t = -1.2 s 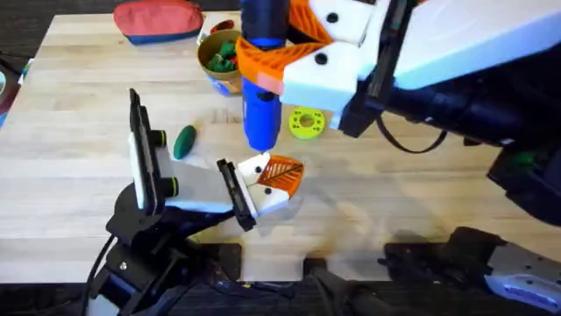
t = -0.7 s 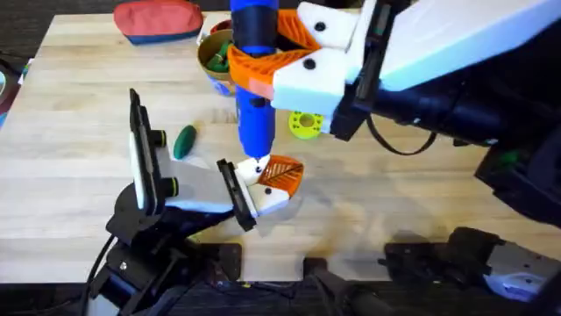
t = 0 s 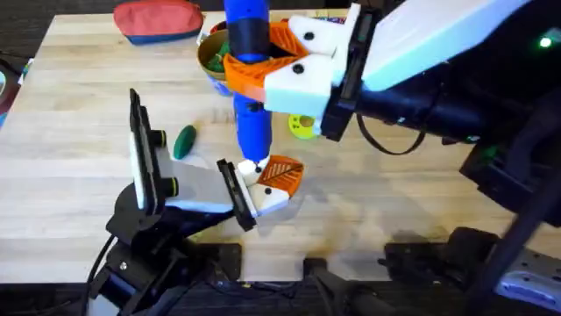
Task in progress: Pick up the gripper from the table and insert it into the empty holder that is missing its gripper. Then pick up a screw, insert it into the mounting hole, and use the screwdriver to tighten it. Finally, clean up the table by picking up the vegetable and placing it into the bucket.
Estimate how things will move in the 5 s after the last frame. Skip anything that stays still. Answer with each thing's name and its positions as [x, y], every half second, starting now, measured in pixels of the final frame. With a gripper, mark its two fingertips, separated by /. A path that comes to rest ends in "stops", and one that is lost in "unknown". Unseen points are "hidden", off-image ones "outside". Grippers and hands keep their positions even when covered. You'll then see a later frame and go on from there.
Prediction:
blue electric screwdriver: [250, 54] [250, 55] [249, 57] [269, 24] [319, 25] [345, 62] [361, 84] hidden [361, 92] stops
left gripper: [302, 163]/[304, 167] [302, 163]/[304, 167] [303, 164]/[305, 167] [303, 164]/[304, 167] [302, 163]/[304, 167] [302, 163]/[304, 167] [302, 163]/[304, 167] [300, 159]/[307, 172] [293, 149]/[313, 181] [280, 140]/[312, 177] [219, 131]/[271, 141]
right gripper: [224, 57]/[245, 28] [224, 58]/[245, 29] [224, 60]/[245, 32] [242, 23]/[265, 12] [297, 13]/[317, 0] [332, 64]/[339, 48] [350, 103]/[350, 70] [348, 106]/[352, 54] [350, 98]/[376, 53] [351, 108]/[402, 75] [344, 105]/[392, 72]

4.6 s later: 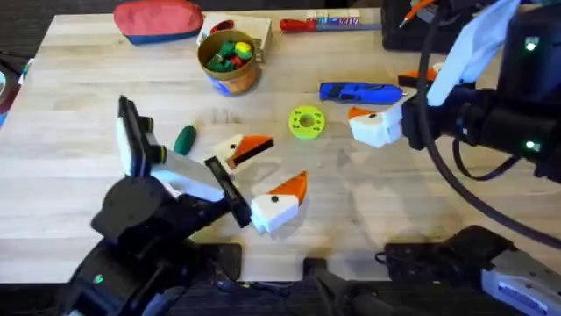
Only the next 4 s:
green toy cucumber: [184, 142] [184, 142] hidden [184, 142] [184, 142] [182, 124] [184, 61] [202, 34] [224, 47]
left gripper: [273, 140]/[307, 170] [206, 129]/[262, 134] [180, 120]/[237, 124] [156, 130]/[207, 133] [168, 138]/[194, 142] [171, 122]/[191, 125] [174, 61]/[194, 62] [192, 35]/[213, 33] [213, 46]/[234, 43]
right gripper: [349, 109]/[398, 77] [343, 104]/[391, 71] [341, 106]/[387, 73] [340, 106]/[387, 74] [337, 109]/[382, 78] [331, 99]/[377, 69] [328, 92]/[374, 62] stops

